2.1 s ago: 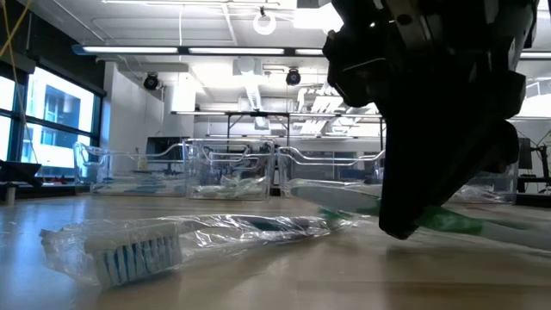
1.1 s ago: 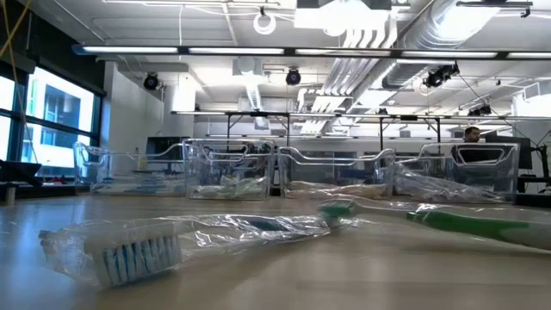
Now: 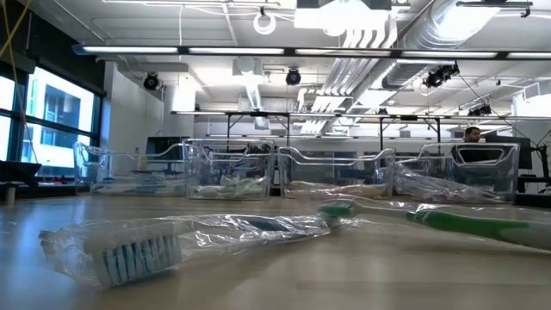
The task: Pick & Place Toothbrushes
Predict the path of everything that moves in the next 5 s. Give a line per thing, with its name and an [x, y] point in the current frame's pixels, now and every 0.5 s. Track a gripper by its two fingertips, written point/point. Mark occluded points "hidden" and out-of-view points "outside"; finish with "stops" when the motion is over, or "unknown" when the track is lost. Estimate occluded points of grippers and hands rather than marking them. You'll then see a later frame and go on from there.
wrapped green toothbrush: hidden hidden hidden hidden hidden hidden hidden [265, 55] [245, 116] [236, 143] [227, 169]
robot's left gripper: outside outside outside outside outside outside outside [276, 37]/[277, 36] [258, 107]/[259, 106] [247, 151]/[248, 150] [245, 165]/[247, 164]

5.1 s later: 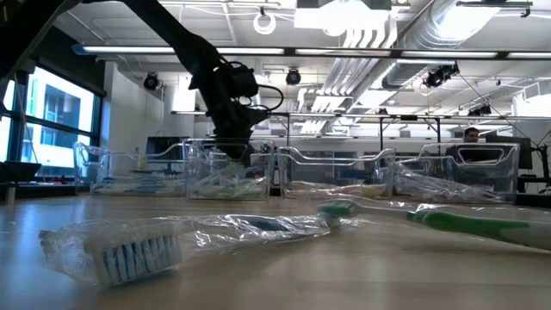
robot's left gripper: [244, 166]/[246, 165] [247, 165]/[251, 163] [256, 160]/[264, 156] [262, 133]/[267, 129] [280, 37]/[283, 31] outside outside outside outside outside outside
robot's right gripper: outside outside outside outside outside outside outside outside outside [417, 68]/[417, 70] [429, 129]/[428, 140]

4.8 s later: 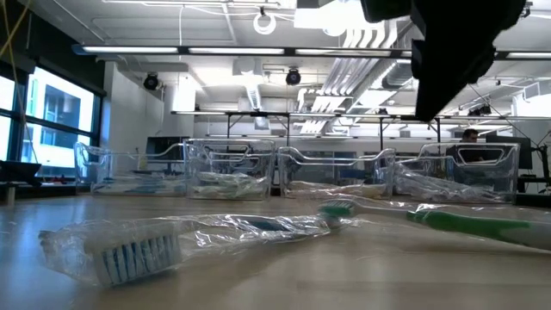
wrapped green toothbrush: [446, 222] [446, 222] [446, 222] [446, 222] [449, 221] [461, 208] [408, 97] [389, 7] hidden hidden hidden
robot's right gripper: [421, 111]/[421, 117] [414, 128]/[422, 146] [437, 184]/[442, 192] [466, 224]/[467, 226] [470, 226]/[470, 226] [489, 213]/[488, 213] [406, 108]/[406, 108] [369, 11]/[369, 11] outside outside outside

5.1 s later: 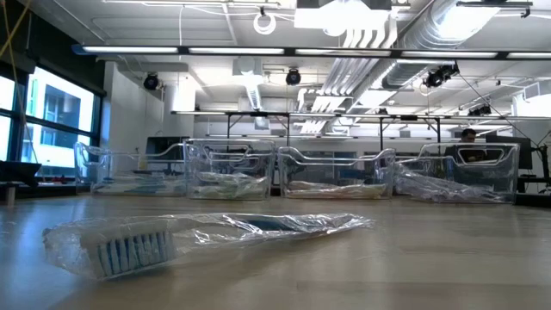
wrapped green toothbrush: hidden hidden hidden hidden hidden hidden hidden hidden [273, 51] [247, 98] [240, 131]
robot's left gripper: outside outside outside outside outside outside outside outside [294, 18]/[294, 18] [247, 78]/[248, 77] [252, 119]/[252, 118]
robot's right gripper: outside outside outside outside outside outside outside outside outside [366, 7]/[366, 7] [367, 7]/[367, 7]

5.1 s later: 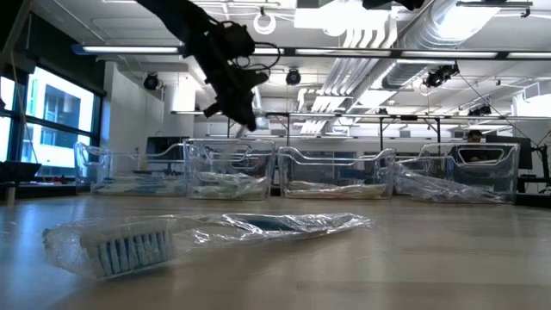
wrapped green toothbrush: [238, 138] [236, 156] [233, 175] [232, 179] stops
robot's left gripper: [251, 127]/[251, 127] [249, 151]/[252, 150] [242, 153]/[253, 150] [251, 148]/[262, 142] [263, 122]/[271, 121] [289, 38]/[287, 33] outside outside outside outside outside
robot's right gripper: [368, 7]/[368, 7] [370, 8]/[370, 8] [373, 11]/[373, 11] [373, 11]/[373, 11] [373, 10]/[372, 10] [372, 10]/[372, 10] outside/[381, 0] outside stops

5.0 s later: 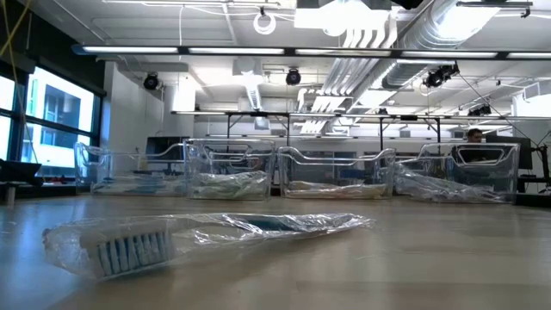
wrapped blue toothbrush: [201, 236] [201, 236] [201, 236] [198, 233] [198, 233] [199, 232] [203, 228] [206, 227] [211, 227] [246, 173] [250, 96]
robot's left gripper: outside [259, 50]/outside [214, 173]/[244, 143] [214, 194]/[246, 166] [202, 249]/[235, 230] [173, 262]/[194, 256] [181, 262]/[183, 261] [181, 260]/[182, 260] [205, 254]/[206, 254] [236, 191]/[236, 191] [239, 106]/[239, 106]
robot's right gripper: outside [386, 1]/[386, 1] [385, 2]/[385, 2] [386, 6]/[386, 6] [384, 4]/[384, 4] [384, 4]/[384, 5] [385, 5]/[385, 5] [381, 8]/[380, 8] [380, 7]/[380, 7] [399, 24]/[399, 24] [410, 28]/[410, 28]

